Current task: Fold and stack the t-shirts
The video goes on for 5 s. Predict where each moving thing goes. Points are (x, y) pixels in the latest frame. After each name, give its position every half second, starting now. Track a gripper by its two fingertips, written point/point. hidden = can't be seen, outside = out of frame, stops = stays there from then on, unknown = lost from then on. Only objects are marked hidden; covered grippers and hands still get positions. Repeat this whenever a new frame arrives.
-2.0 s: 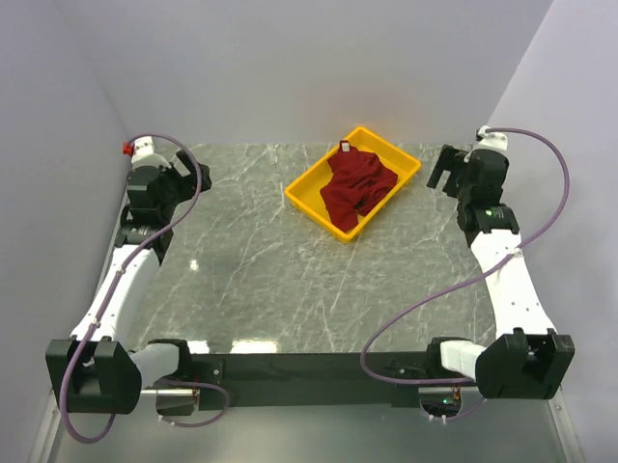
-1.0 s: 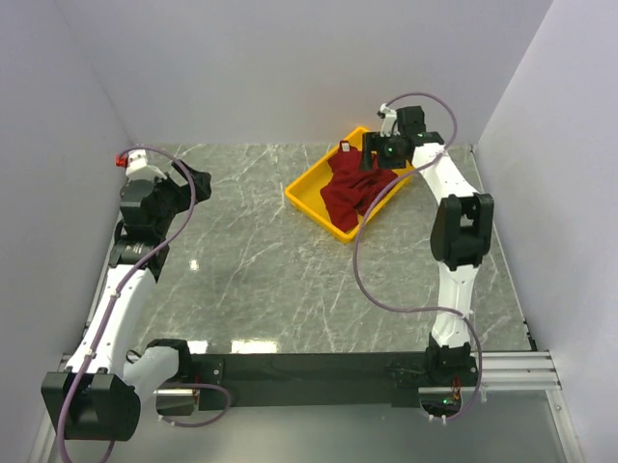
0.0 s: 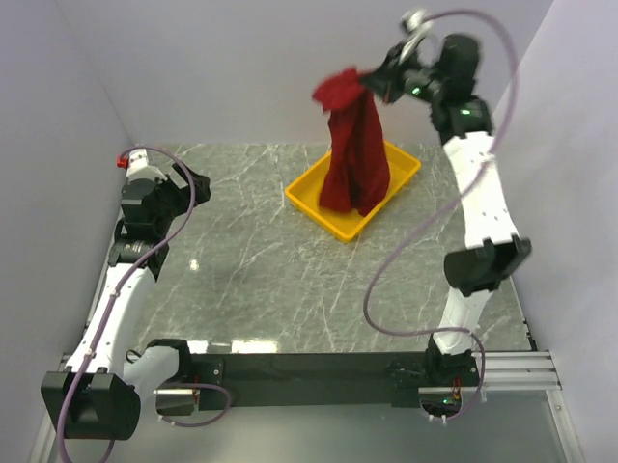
red t-shirt: (354, 147) (339, 138) (331, 238) (323, 285) stops
yellow plastic tray: (352, 183) (352, 183) (352, 183) (352, 183) (352, 183) (352, 183) (350, 185) (366, 190) (420, 196) (447, 201) (451, 203)
robot's left gripper: (178, 190)/(206, 178) (164, 181)/(196, 170) (154, 181)/(187, 170) (170, 185)/(201, 176) (248, 182)/(270, 177) (255, 184)/(280, 180) (230, 193)/(258, 188) (223, 192)/(251, 187) (222, 193)/(251, 188) (224, 194)/(252, 189) (238, 198)/(265, 197)
robot's right gripper: (358, 78)/(358, 78) (364, 27)/(364, 27) (313, 137)/(313, 137) (315, 240)/(320, 210) (356, 213)/(374, 193) (361, 200)/(385, 205) (368, 203)/(381, 208) (404, 200)/(407, 202) (461, 204)/(464, 204) (487, 202)/(502, 200) (434, 199)/(449, 190)

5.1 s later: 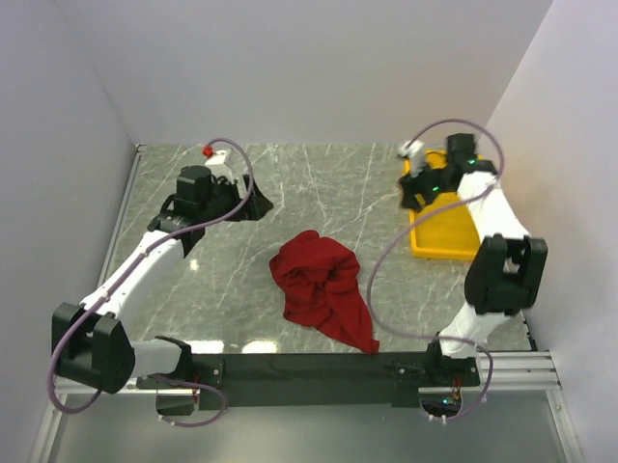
red t-shirt: (322, 287) (322, 287) (319, 285) (311, 277) (308, 275) (304, 273) (290, 213) (290, 222) (298, 252) (293, 263) (293, 263)
robot's left gripper: (248, 205)/(273, 206) (277, 262)/(298, 272) (283, 263)/(283, 263) (262, 216)/(262, 216) (249, 209)/(249, 209) (240, 205)/(240, 205) (215, 196)/(215, 196) (216, 200)/(216, 200) (229, 259)/(251, 260) (238, 243)/(260, 243) (251, 246)/(258, 246)
robot's right gripper: (402, 206)/(412, 193) (357, 265)/(356, 248) (356, 260)/(357, 244) (337, 254)/(344, 245) (327, 267)/(333, 257) (325, 264)/(325, 264) (331, 173)/(331, 173) (331, 173)/(331, 173) (360, 286)/(359, 272) (339, 242)/(344, 232) (342, 237)/(349, 229)

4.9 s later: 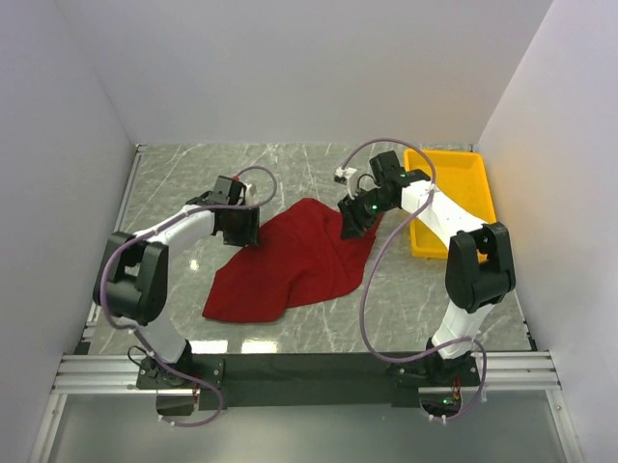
red t-shirt: (293, 263) (293, 263) (286, 248) (285, 248) (279, 185) (285, 208) (292, 234) (296, 253) stops
robot's left gripper: (246, 245)/(260, 245) (255, 243)/(255, 243) (237, 212)/(237, 212) (228, 212)/(228, 212) (204, 131)/(204, 131) (169, 130)/(169, 130) (207, 258)/(221, 250) (202, 246)/(218, 232) (197, 258)/(207, 242) (189, 250)/(198, 239) (198, 248)/(198, 248)
robot's right gripper: (342, 238)/(348, 229) (344, 231)/(352, 223) (342, 218)/(353, 211) (343, 238)/(343, 238) (347, 123)/(347, 123) (364, 108)/(364, 108) (348, 291)/(345, 274) (330, 232)/(336, 219) (333, 215)/(343, 208) (336, 212)/(347, 206) (342, 198)/(355, 193)

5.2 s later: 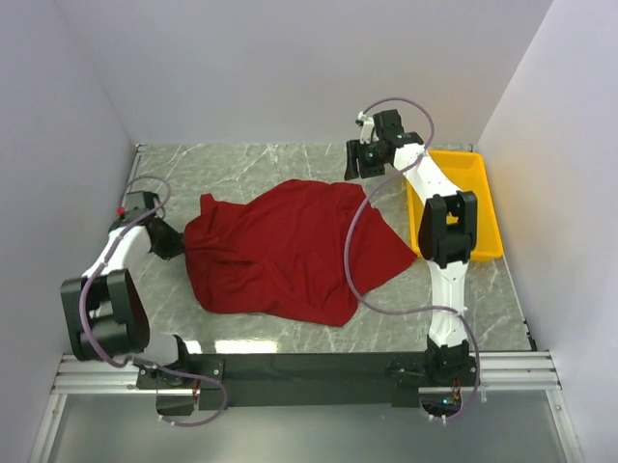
red t-shirt: (295, 253) (294, 253) (294, 248) (298, 234) (302, 224) stops
robot's left gripper: (185, 249)/(185, 249) (188, 249)/(188, 249) (170, 243)/(170, 243) (167, 201)/(167, 201) (170, 184)/(179, 176) (247, 212)/(259, 211) (256, 213)/(267, 216) (259, 218)/(268, 221) (264, 220)/(264, 220) (256, 234)/(256, 234) (251, 269)/(251, 269)
robot's right gripper: (345, 179)/(360, 178) (343, 187)/(357, 190) (346, 187)/(346, 187) (376, 165)/(376, 165) (362, 173)/(379, 167) (365, 224)/(376, 214) (366, 224)/(377, 213) (366, 224)/(377, 214) (366, 224)/(377, 214) (376, 238)/(385, 225) (392, 276)/(394, 258)

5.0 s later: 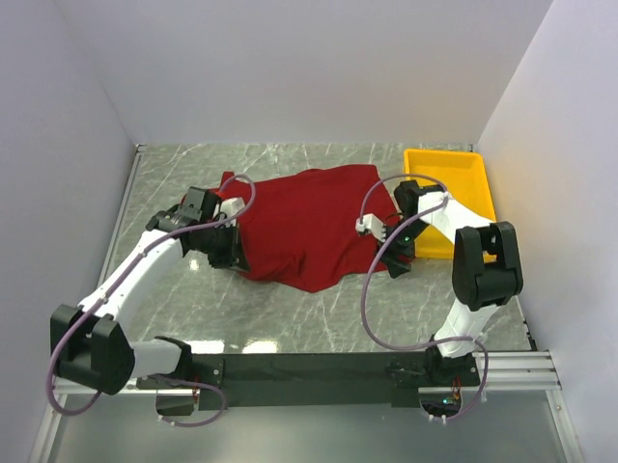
red t-shirt: (304, 226) (300, 233) (296, 239) (292, 248) (290, 258) stops
robot's left gripper: (250, 270)/(250, 270) (234, 286)/(234, 286) (216, 291)/(216, 291) (203, 308)/(203, 308) (190, 277)/(212, 264) (175, 229)/(190, 216) (175, 219)/(188, 209) (179, 221)/(191, 211) (175, 220)/(187, 209) stops
robot's right gripper: (393, 277)/(394, 258) (399, 276)/(400, 259) (399, 265)/(399, 265) (409, 281)/(409, 281) (390, 259)/(392, 248) (347, 191)/(355, 188) (348, 180)/(358, 180) (359, 191)/(371, 191) (361, 192)/(361, 192) (356, 176)/(375, 176) (362, 190)/(374, 190)

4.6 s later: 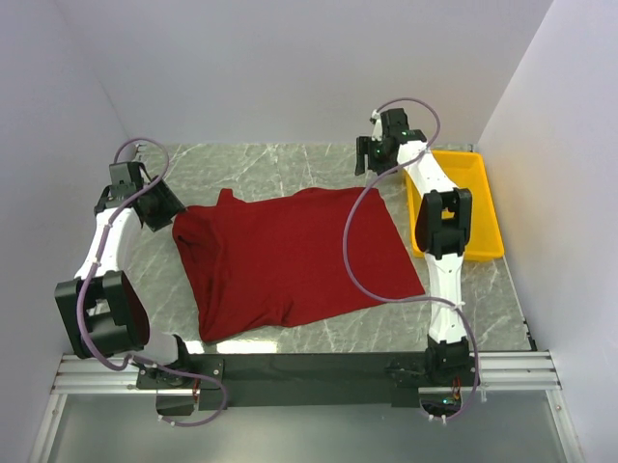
robot's right gripper: (357, 175)/(377, 175) (364, 191)/(371, 191) (370, 195)/(370, 195) (356, 252)/(356, 252) (366, 229)/(373, 222) (358, 239)/(368, 238) (361, 241)/(372, 242) (359, 239)/(369, 241) (362, 238)/(371, 240) (360, 239)/(367, 242) (364, 235)/(364, 235)

